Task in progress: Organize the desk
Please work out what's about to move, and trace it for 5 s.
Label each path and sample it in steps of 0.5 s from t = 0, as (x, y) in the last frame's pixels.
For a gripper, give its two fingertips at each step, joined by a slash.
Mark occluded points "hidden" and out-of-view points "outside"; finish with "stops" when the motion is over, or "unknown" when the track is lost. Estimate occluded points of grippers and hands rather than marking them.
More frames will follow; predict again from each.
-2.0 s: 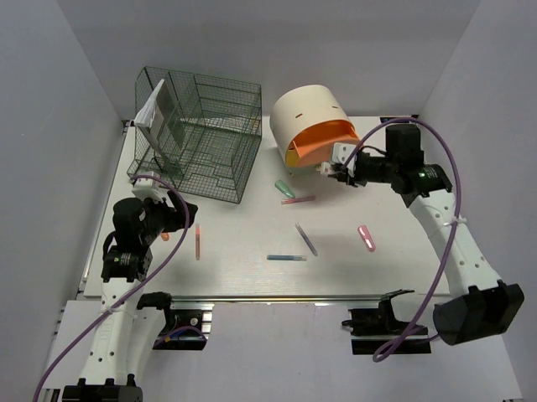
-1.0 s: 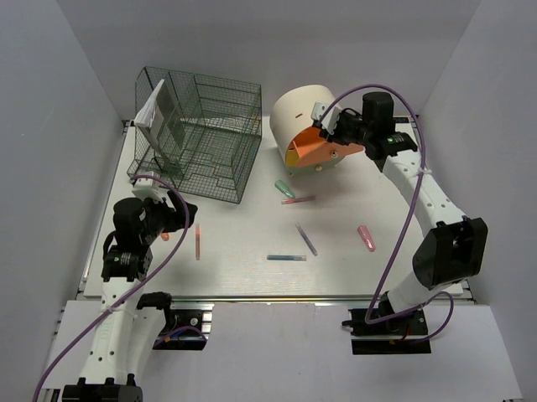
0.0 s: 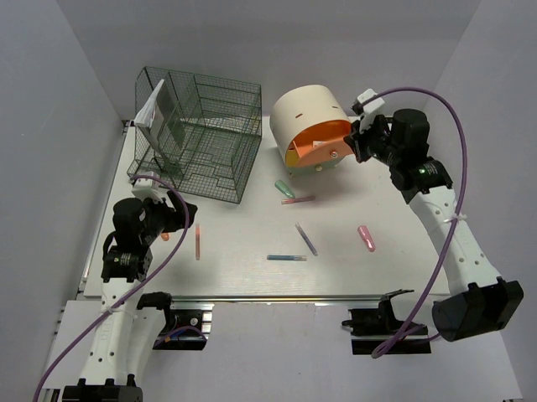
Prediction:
orange drawer: (325, 147) (325, 147) (324, 145) (321, 140) (320, 137) stops
robot's right gripper: (345, 138)/(345, 138) (352, 164)/(352, 164) (342, 156)/(342, 156) (334, 145)/(339, 146) (325, 145)/(338, 148) (328, 145)/(332, 145) (320, 151)/(331, 149) (318, 155)/(328, 154) (320, 156)/(324, 155) (323, 168)/(332, 166) (330, 175)/(335, 172)

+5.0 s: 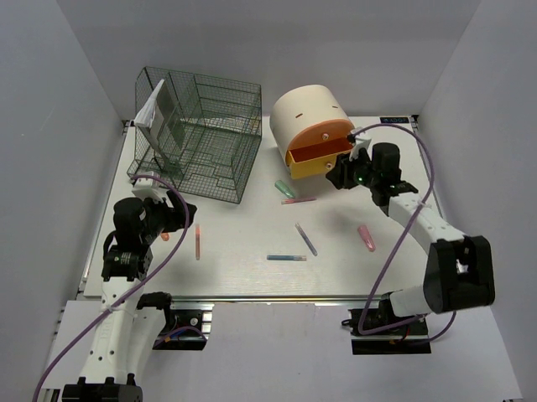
pink correction tape: (367, 238) (367, 238) (367, 238) (367, 238) (347, 197) hidden hidden hidden hidden hidden hidden
robot's left gripper: (175, 209)/(195, 206) (184, 208)/(184, 208) (176, 208)/(192, 207) (176, 208)/(192, 207) (176, 209)/(192, 207) (177, 209)/(193, 207) (176, 209)/(192, 207) (176, 209)/(192, 207) (176, 210)/(192, 207) (181, 210)/(182, 210) (161, 234)/(178, 225)
robot's right gripper: (327, 175)/(336, 171) (344, 217)/(361, 204) (359, 242)/(375, 229) (362, 238)/(366, 234) (349, 194)/(351, 187) (336, 139)/(338, 132) (331, 140)/(333, 132) (330, 141)/(332, 133) (330, 149)/(336, 133) (339, 147)/(342, 142) (318, 198)/(325, 183)

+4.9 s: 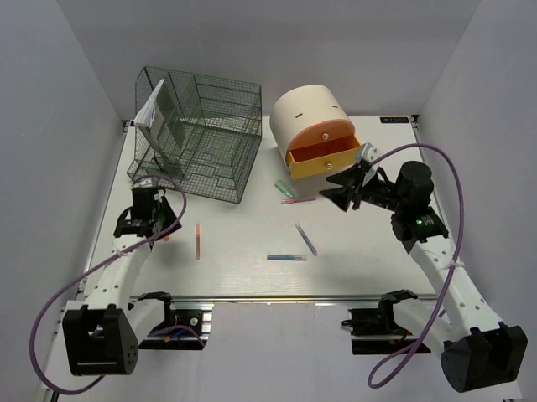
orange correction tape: (164, 230) (164, 230) (162, 229) (168, 217) (215, 194) (264, 171) (308, 156) hidden hidden hidden hidden
robot's left gripper: (168, 229)/(177, 224) (151, 237)/(169, 229) (156, 232)/(162, 230) (165, 222)/(171, 219) (198, 224)/(203, 222) (237, 183)/(240, 185) (301, 159)/(306, 163) (309, 140)/(313, 146) (303, 135)/(311, 148) (289, 156)/(289, 156) (215, 206)/(234, 212)
robot's right gripper: (319, 190)/(326, 178) (323, 199)/(330, 183) (329, 195)/(337, 181) (333, 195)/(340, 182) (334, 194)/(342, 181) (347, 183)/(358, 173) (358, 178)/(371, 169) (364, 177)/(377, 169) (362, 180)/(374, 171) (352, 189)/(355, 185) (297, 219)/(299, 210)

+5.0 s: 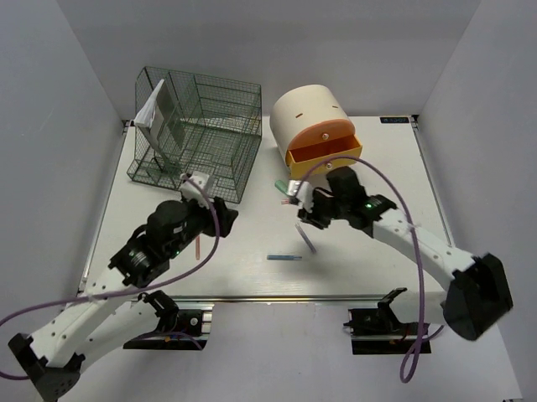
slim pink pen: (299, 200) (299, 200) (299, 200) (299, 200) (299, 200) (299, 200) (300, 202) (303, 207) (304, 214) (305, 218) (305, 219)
robot's left gripper: (218, 204)/(237, 211) (190, 218)/(210, 222) (186, 219)/(206, 222) (186, 219)/(206, 223) (185, 219)/(205, 223) stops
robot's right gripper: (301, 220)/(303, 211) (265, 196)/(276, 179) (270, 192)/(277, 183) (276, 191)/(285, 180) (277, 191)/(286, 180) (277, 192)/(286, 181) (276, 196)/(282, 187) (275, 197)/(279, 192) (269, 197)/(272, 192) (279, 213)/(278, 206) (300, 169)/(302, 160)

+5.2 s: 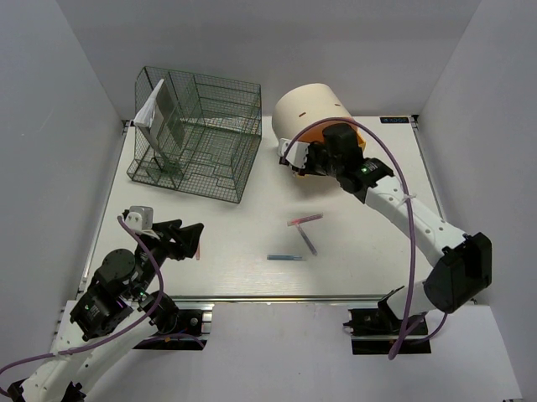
robot's right gripper: (304, 159)/(306, 151) (308, 151)/(309, 143) (308, 148)/(311, 137) (335, 136)/(335, 136) (353, 156)/(353, 156) (343, 154)/(343, 154) (334, 151)/(339, 153) (329, 145)/(337, 149) (334, 160)/(335, 161) (329, 169)/(334, 171) (324, 165)/(331, 168)

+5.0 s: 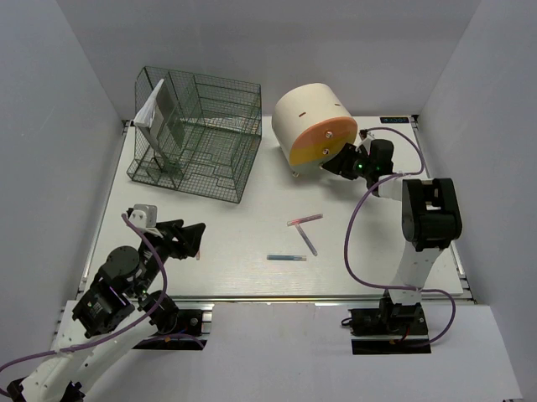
slim purple pen: (306, 240) (306, 240) (306, 240) (306, 240) (306, 240) (306, 240) (306, 239) (306, 235) (303, 217) hidden hidden
robot's right gripper: (324, 165)/(331, 168) (318, 162)/(324, 165) (321, 166)/(324, 168) (322, 176)/(332, 180) (328, 185)/(329, 185) (301, 231)/(309, 222) (301, 245)/(309, 235) (305, 240)/(306, 239) (306, 214)/(307, 212) (316, 166)/(316, 165) (318, 159)/(318, 157)

